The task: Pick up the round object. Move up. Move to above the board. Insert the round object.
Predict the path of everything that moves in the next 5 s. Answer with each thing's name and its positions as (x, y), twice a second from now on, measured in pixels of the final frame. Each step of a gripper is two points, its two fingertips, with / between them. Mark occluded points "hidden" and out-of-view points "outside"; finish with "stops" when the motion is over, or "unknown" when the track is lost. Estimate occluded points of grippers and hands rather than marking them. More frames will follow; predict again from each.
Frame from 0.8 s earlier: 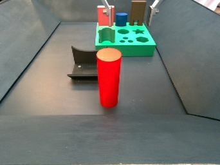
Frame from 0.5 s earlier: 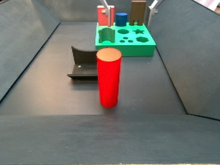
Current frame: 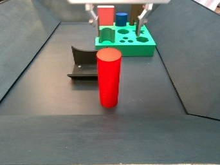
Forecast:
red cylinder: (109, 78) (109, 78) (109, 78) (109, 78) (107, 77) (106, 75) (106, 62) (117, 37) (127, 17) (128, 6) (125, 2)
gripper: (101, 35)/(135, 35) (87, 49)/(124, 49) (89, 63)/(126, 62) (90, 71)/(126, 70) (98, 69)/(114, 69) (98, 66)/(114, 66) (97, 56)/(114, 56) (107, 27)/(125, 27) outside outside outside

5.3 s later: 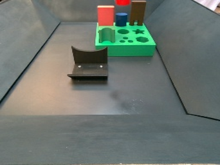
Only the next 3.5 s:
red cylinder: (123, 1) hidden hidden (125, 3) (127, 9) (126, 13) (124, 16) (124, 19)
gripper: outside outside outside outside outside (123, 4)/(132, 4) (120, 9)/(129, 10) (120, 13)/(129, 14)

